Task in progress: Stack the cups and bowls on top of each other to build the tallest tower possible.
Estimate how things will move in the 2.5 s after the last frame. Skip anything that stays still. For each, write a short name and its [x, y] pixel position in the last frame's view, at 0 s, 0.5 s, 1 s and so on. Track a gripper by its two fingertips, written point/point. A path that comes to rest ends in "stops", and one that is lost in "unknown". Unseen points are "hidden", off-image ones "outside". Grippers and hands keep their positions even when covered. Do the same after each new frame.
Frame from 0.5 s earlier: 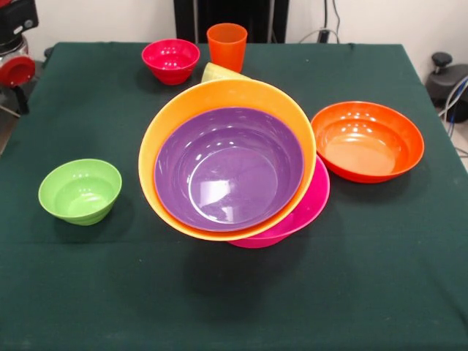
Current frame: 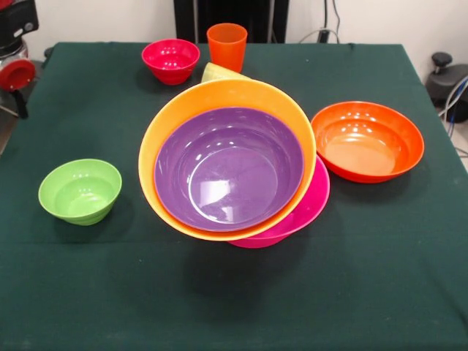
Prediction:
robot gripper: [2, 102]/[24, 118] [19, 106]/[39, 123] [46, 97]/[67, 114] [71, 78]/[92, 94] [82, 67]/[101, 83] [85, 64]/[103, 80]

